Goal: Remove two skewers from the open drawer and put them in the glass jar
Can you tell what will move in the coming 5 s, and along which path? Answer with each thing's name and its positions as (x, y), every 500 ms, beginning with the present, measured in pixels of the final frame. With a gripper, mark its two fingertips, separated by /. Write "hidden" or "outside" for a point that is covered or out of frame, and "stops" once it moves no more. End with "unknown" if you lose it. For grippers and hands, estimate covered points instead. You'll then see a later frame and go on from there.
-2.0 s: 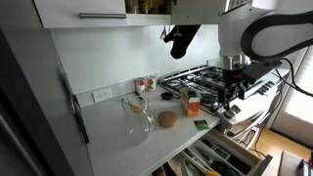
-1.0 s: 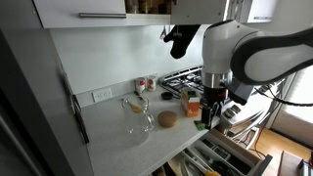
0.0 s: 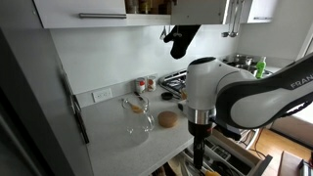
gripper: (199, 147)/(199, 166) outside outside outside outside outside outside outside outside outside outside

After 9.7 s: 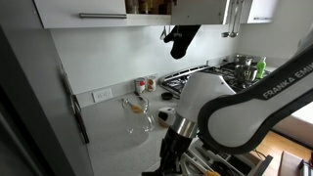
black-handled metal skewer: (165, 174) (158, 157) (149, 130) (136, 88) (127, 65) (122, 55) (119, 57) (122, 67) (125, 78) (125, 83) (127, 89)
gripper: (161, 174)/outside (153, 155)/(154, 158) (138, 126)/(138, 129) (127, 72)/(125, 73) (122, 59)/(120, 61) (115, 40)/(113, 41) (111, 45)/(109, 46) (116, 65)/(114, 66) (117, 68)/(116, 70) (118, 74)/(117, 76) (119, 80)/(118, 82)

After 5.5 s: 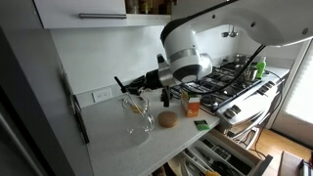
black-handled metal skewer: (131, 98) (132, 103) (134, 107) (134, 109) (135, 111) (137, 116) stops
gripper: (123, 90)/(122, 91) (125, 98)/(124, 100) (127, 100)/(126, 102) (128, 103)/(127, 104) (129, 105)/(128, 106) (130, 102)/(128, 107) (132, 95)/(127, 106) (130, 85)/(126, 96) (139, 107)/(140, 123) (137, 103)/(137, 119) (136, 104)/(137, 120)

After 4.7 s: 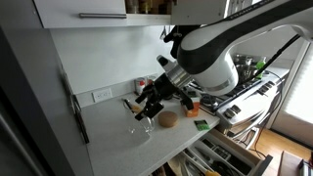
gripper: (137, 103)/(137, 119) (136, 112)/(142, 130) (153, 143)/(173, 162) (159, 151)/(180, 171) (161, 163)/outside outside outside outside outside outside outside

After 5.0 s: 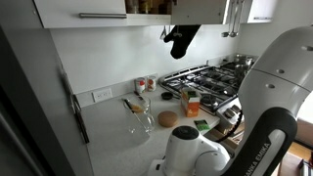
black-handled metal skewer: hidden hidden hidden hidden hidden (134, 143) (123, 109) (113, 78) (115, 78) (119, 79) (122, 80)
gripper: outside outside outside outside (122, 162)/(123, 167) (113, 143)/(113, 147) (96, 90)/(95, 93) (95, 63)/(93, 67) (96, 63)/(94, 66) (107, 64)/(105, 67) (113, 71)/(111, 73)

